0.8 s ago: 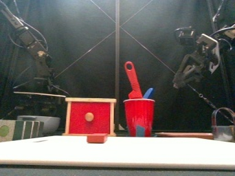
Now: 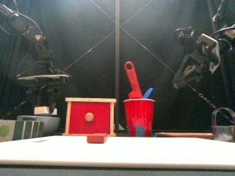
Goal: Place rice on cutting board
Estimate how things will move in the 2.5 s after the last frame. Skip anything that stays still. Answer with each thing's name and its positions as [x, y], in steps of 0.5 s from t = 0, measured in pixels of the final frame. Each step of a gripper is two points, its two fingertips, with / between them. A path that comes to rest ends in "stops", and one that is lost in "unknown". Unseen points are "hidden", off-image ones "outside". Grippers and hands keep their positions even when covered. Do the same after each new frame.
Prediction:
light wooden block: [45, 111] [54, 94] [70, 89] [88, 87] [110, 90] [130, 105]
left gripper: [35, 112]/[51, 113] [46, 95]/[62, 95] [61, 91]/[79, 90] [78, 91]/[99, 90] [97, 95]/[123, 92] [118, 112]/[145, 108]
right gripper: [174, 86]/[177, 89] [174, 86]/[177, 89] [174, 87]/[178, 89] [175, 90]/[179, 93] [177, 94]/[181, 96] [177, 94]/[181, 96]

